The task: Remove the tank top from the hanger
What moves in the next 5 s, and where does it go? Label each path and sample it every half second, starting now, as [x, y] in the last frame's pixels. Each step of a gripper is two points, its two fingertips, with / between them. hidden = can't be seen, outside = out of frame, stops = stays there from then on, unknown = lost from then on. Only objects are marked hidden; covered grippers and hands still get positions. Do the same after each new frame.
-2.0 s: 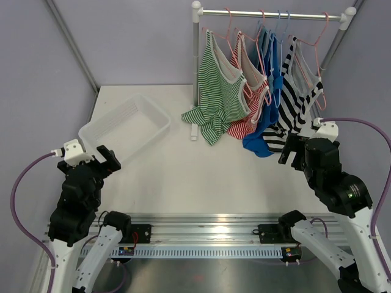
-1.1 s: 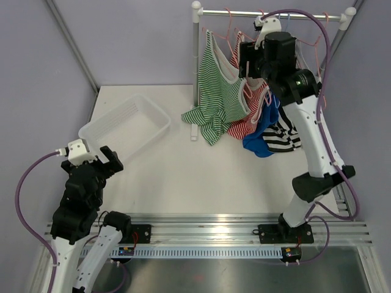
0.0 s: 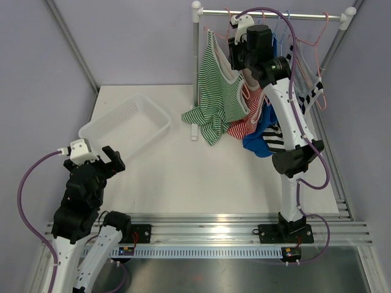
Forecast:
green striped tank top: [218, 96] [218, 96] [219, 92] [228, 96] [238, 132] [246, 160] [243, 163] [235, 163] [224, 168] [214, 175] [210, 178]
pink wire hanger: [228, 54] [227, 54] [231, 46] [247, 57] [262, 100] [271, 133] [266, 136] [253, 134] [229, 115] [232, 80] [246, 79]
robot's left gripper: [93, 160]/[117, 152] [93, 160]/[117, 152] [93, 160]/[117, 152] [100, 150]/[124, 143] [154, 111]/[178, 114] [216, 100]/[238, 113] [228, 109]/[228, 109] [188, 102]/[188, 102] [174, 128]/[174, 128] [176, 158]/[176, 158] [153, 158]/[175, 165]
robot's right gripper: [230, 59]/[234, 58] [231, 59]/[231, 59] [234, 53]/[234, 53] [248, 65]/[248, 65] [264, 114]/[264, 114] [273, 140]/[273, 140] [270, 143]/[270, 143] [261, 150]/[261, 150] [241, 140]/[241, 140] [230, 97]/[230, 97] [251, 85]/[251, 85]

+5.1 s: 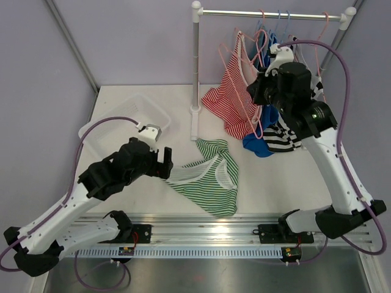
green striped tank top: [210, 178] [208, 178] [208, 178] [208, 178] [208, 178] [207, 177] [197, 163] [161, 119] [131, 122] [132, 130] [133, 130]
pink wire hanger: [247, 81] [242, 56] [235, 47] [232, 50] [230, 48] [229, 48] [229, 48] [230, 50] [230, 52] stops
robot's left gripper: [149, 157]/[172, 164] [136, 162]/[159, 169] [138, 161]/[161, 168] [151, 158]/[173, 162] [198, 167]/[217, 176] [207, 176]/[219, 183] [202, 160]/[202, 160] [141, 98]/[141, 98] [125, 106]/[125, 106] [111, 112]/[132, 106] [108, 132]/[133, 128]
robot's right gripper: [250, 88]/[250, 88] [242, 53]/[242, 53] [232, 59]/[232, 59] [226, 64]/[250, 59] [252, 117]/[274, 110] [245, 134]/[264, 126] [248, 134]/[267, 126] [248, 133]/[268, 125] [245, 128]/[265, 121] [246, 105]/[269, 103] [258, 68]/[276, 68]

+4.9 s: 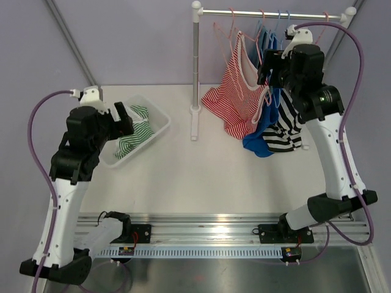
red striped tank top: [239, 95] [238, 95] [235, 95] [239, 88] [246, 109] [260, 133] [253, 149] [252, 152] [252, 151] [250, 151] [240, 153]
pink wire hanger: [256, 57] [255, 57] [251, 57] [261, 50] [270, 82] [290, 115] [286, 130] [281, 131] [280, 130] [278, 129] [267, 126]
robot's left gripper: [107, 123]/[132, 119] [118, 147]/[141, 145] [121, 145]/[143, 144] [124, 144]/[146, 143] [146, 109]/[169, 112] [234, 102]/[255, 120] [242, 92]/[257, 104] [233, 95]/[254, 111] [220, 88]/[243, 104] [232, 96]/[245, 106] [214, 96]/[214, 96]
robot's right gripper: [260, 72]/[282, 72] [252, 65]/[260, 64] [252, 68]/[252, 68] [258, 64]/[258, 64] [268, 99]/[268, 99] [288, 135]/[288, 135] [280, 148]/[280, 148] [278, 146]/[278, 146] [279, 145]/[279, 145] [276, 146]/[276, 146] [270, 157]/[270, 157]

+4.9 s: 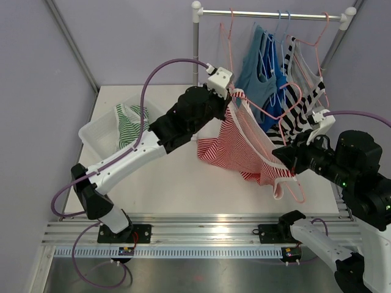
red striped tank top: [245, 150] [227, 162] [211, 174] [207, 179] [205, 179] [205, 179] [205, 179] [205, 179] [205, 179] [201, 177] [159, 139]
pink wire hanger: [275, 132] [246, 110] [232, 83] [262, 69] [260, 71] [256, 50] [247, 54] stops
robot's left gripper: [230, 97]/[230, 97] [178, 101]/[178, 101] [175, 136]/[175, 136] [151, 151]/[168, 155] [131, 154]/[155, 160] [133, 156]/[157, 162] [137, 156]/[160, 161] [169, 157]/[191, 162] [195, 173]/[214, 181] [199, 177]/[199, 177] [148, 112]/[148, 112]
robot's right gripper: [274, 150]/[274, 150] [259, 158]/[259, 158] [224, 105]/[224, 105] [279, 93]/[279, 93] [262, 90]/[262, 90] [255, 60]/[255, 60] [247, 66]/[248, 66] [255, 67]/[280, 65] [262, 117]/[286, 114] [262, 124]/[285, 119] [264, 124]/[287, 120]

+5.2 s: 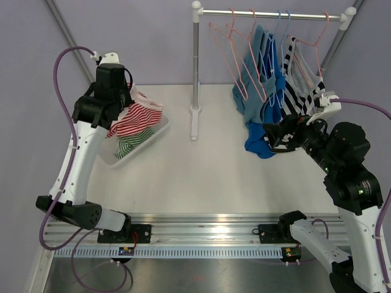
red striped tank top: [134, 116] [131, 134] stops
teal tank top: [255, 82] [255, 82] [255, 82] [255, 82] [255, 82] [253, 82] [253, 81] [260, 84] [260, 106] [263, 135] [262, 160]
light blue wire hanger: [269, 57] [269, 57] [269, 57] [269, 57] [268, 57] [265, 56] [263, 53] [274, 51] [278, 73] [282, 106] [284, 131]
robot's left gripper: [123, 97]/[124, 97] [124, 122]/[124, 122] [124, 127]/[132, 123] [105, 106]/[128, 97] [116, 137]/[140, 135] [118, 136]/[141, 135] [118, 137]/[142, 136] [119, 137]/[142, 136] [131, 120]/[154, 121] [213, 102]/[234, 118] [242, 92]/[259, 105]
robot's right gripper: [265, 124]/[288, 119] [260, 122]/[283, 118] [265, 96]/[290, 97] [259, 62]/[278, 62] [263, 62]/[278, 60] [266, 65]/[268, 64] [265, 60]/[265, 60] [279, 54]/[279, 54] [281, 82]/[281, 82] [291, 117]/[291, 117] [287, 144]/[287, 144]

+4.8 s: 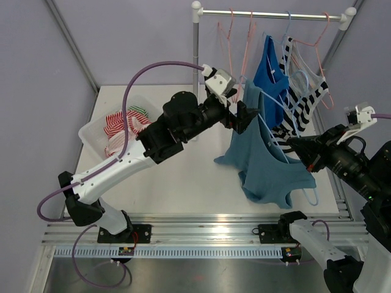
teal tank top: [264, 159] [259, 164] [258, 165] [246, 167] [234, 169] [225, 171] [217, 181] stops
light blue wire hanger: [286, 129] [280, 135] [276, 133] [261, 113] [245, 92] [242, 70] [251, 75] [254, 76] [235, 75] [229, 65] [223, 54]
robot's left gripper: [237, 91]/[259, 109] [239, 96]/[251, 105] [240, 99]/[243, 101] [199, 92]/[199, 92] [169, 115]/[169, 115] [184, 156]/[184, 156] [181, 160]/[182, 160] [145, 156]/[167, 164] [140, 161]/[162, 168] [139, 161]/[161, 168] [150, 159]/[171, 164]
robot's right gripper: [290, 138]/[290, 138] [283, 145]/[283, 145] [279, 140]/[279, 140] [268, 147]/[268, 147] [250, 143]/[250, 143] [253, 92]/[253, 92] [241, 99]/[241, 99] [251, 91]/[251, 91] [229, 72]/[229, 72] [222, 50]/[222, 50] [216, 62]/[229, 63]

